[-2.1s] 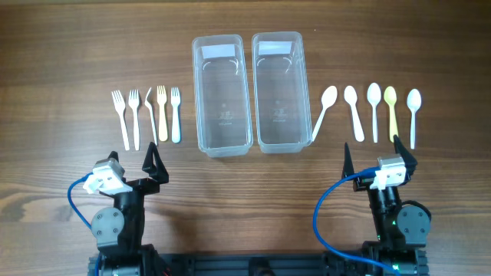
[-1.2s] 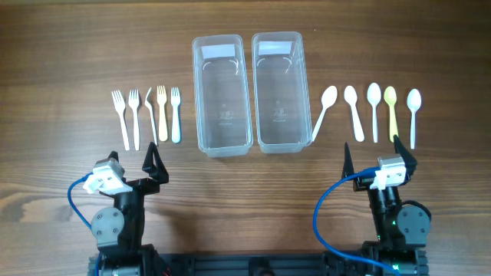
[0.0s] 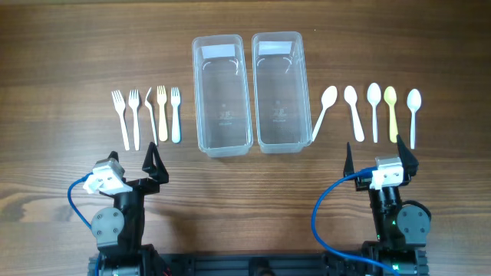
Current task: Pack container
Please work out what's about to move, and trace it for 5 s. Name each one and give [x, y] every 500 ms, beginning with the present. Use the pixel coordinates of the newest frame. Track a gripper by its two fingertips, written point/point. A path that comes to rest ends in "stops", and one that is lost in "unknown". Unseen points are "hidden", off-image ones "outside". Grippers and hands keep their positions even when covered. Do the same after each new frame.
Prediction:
white spoon with wide handle: [354, 113] [354, 113] [354, 113] [354, 113] [354, 113] [354, 113] [354, 113] [354, 113] [354, 113] [355, 93] [354, 50]
robot's right gripper: [350, 143]/[395, 136] [352, 141]/[392, 141] [358, 132]/[395, 135] [367, 60]/[410, 66] [373, 36]/[417, 38] [357, 69]/[394, 67] [348, 96]/[366, 95] [345, 108]/[363, 107] [346, 113]/[358, 113] [352, 111]/[353, 111] [349, 41]/[351, 40]

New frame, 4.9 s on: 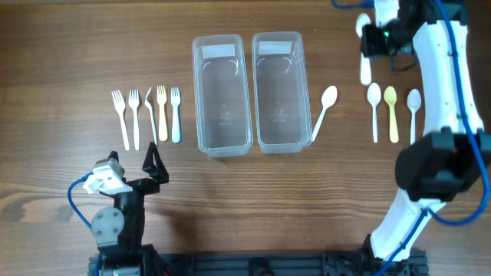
white spoon with wide handle: [364, 48] [283, 65] [275, 90] stops
robot's right gripper: [359, 45]/[361, 45] [275, 63]/[276, 62] [268, 83]/[284, 79] [293, 53]/[330, 51] [336, 63]/[369, 77] [332, 100]/[357, 114] [326, 92]/[351, 106] [317, 104]/[341, 116] [319, 113]/[337, 123] [321, 111]/[335, 118] [321, 105]/[336, 112]

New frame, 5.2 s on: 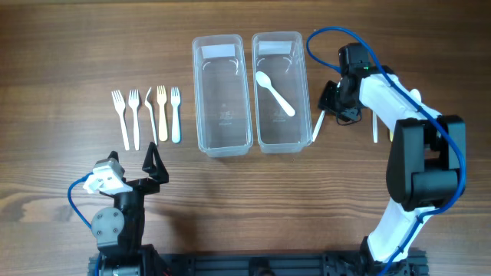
white plastic spoon: [325, 111] [325, 111] [328, 113] [317, 86] [306, 58] [298, 69] [292, 98] stops
robot's right gripper: [322, 106]/[335, 112] [322, 109]/[335, 115] [327, 112]/[331, 114] [347, 87]/[347, 87] [324, 39]/[324, 40] [290, 75]/[291, 75] [289, 74]/[311, 72] [395, 60]/[431, 66] [387, 106]/[417, 109] [379, 108]/[408, 109] [369, 112]/[389, 114]

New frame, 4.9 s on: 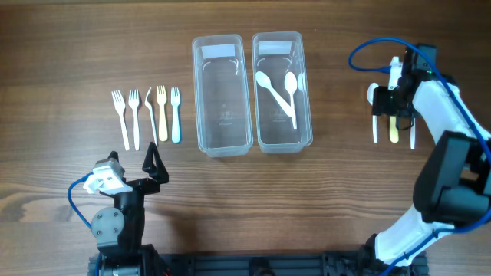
white plastic spoon: [374, 110] [374, 110] [377, 103] [327, 50] [267, 74] [264, 94] stops
yellow plastic spoon: [392, 113] [392, 113] [392, 113] [392, 113] [392, 113] hidden [392, 113] [392, 113] [385, 99] [371, 71] [357, 43]
robot's right gripper: [374, 108]/[395, 109] [370, 114]/[381, 115] [375, 107]/[376, 107] [327, 49]/[328, 49] [268, 84]/[276, 81] [300, 57]/[325, 53] [403, 82]/[427, 87] [386, 114]/[407, 117] [381, 111]/[401, 114] [387, 115]/[389, 115] [386, 47]/[387, 47]

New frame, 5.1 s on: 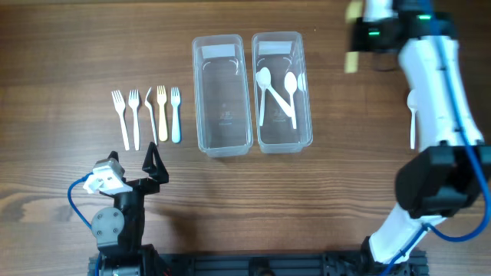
yellow plastic spoon: [353, 36] [283, 63] [273, 82] [274, 96] stops
white plastic spoon: [414, 117] [414, 117] [414, 117] [414, 117] [414, 117] [414, 117] [412, 117] [387, 104] [331, 73] [292, 70] [284, 95]
robot's right gripper: [345, 38]/[346, 38] [268, 72]/[269, 72] [264, 78]/[288, 71] [404, 46]/[436, 52] [427, 99]/[453, 106] [405, 117]/[431, 120] [397, 119]/[421, 121] [411, 111]/[412, 111] [359, 44]/[359, 44] [287, 71]/[288, 71] [276, 69]/[299, 63]

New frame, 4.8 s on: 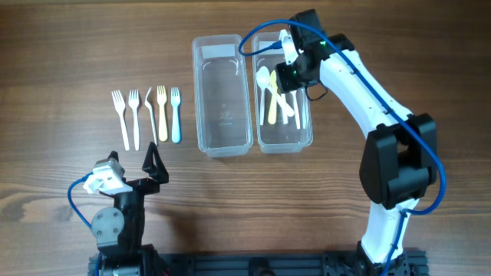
robot's left gripper: [116, 152]/[151, 144] [116, 152]/[151, 144] [116, 152]/[151, 144] [115, 152]/[151, 144] [98, 146]/[136, 132] [88, 72]/[128, 56] [129, 87]/[144, 82] [135, 96]/[153, 87] [140, 109]/[157, 100] stops
robot's right gripper: [278, 83]/[294, 79] [350, 19]/[386, 18] [437, 24]/[483, 36] stops

